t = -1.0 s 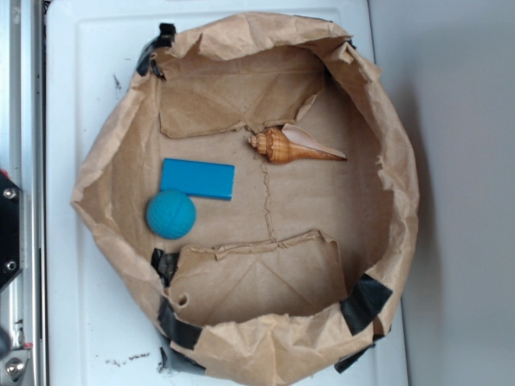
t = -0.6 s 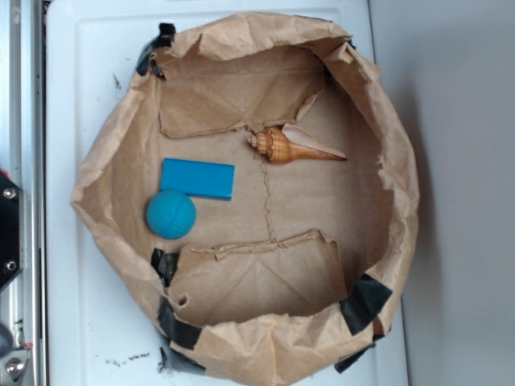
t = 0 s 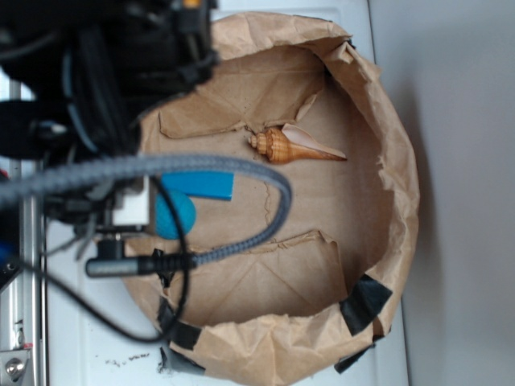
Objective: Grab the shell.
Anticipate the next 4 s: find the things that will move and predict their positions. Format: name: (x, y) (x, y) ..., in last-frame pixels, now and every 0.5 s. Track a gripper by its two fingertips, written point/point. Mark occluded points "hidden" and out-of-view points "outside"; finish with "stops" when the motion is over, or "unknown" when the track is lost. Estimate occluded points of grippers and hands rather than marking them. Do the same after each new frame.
orange spiral seashell: (291, 146) (291, 146) (291, 146) (291, 146) (291, 146) (293, 146) (300, 150) (289, 155) (262, 151)
black robot gripper: (143, 201)/(149, 92) (175, 191)/(180, 90) (235, 197)/(241, 109) (256, 197)/(262, 113) (263, 199)/(270, 117) (272, 189)/(279, 119) (285, 172)/(295, 128) (277, 168)/(287, 134) (249, 164)/(259, 129)

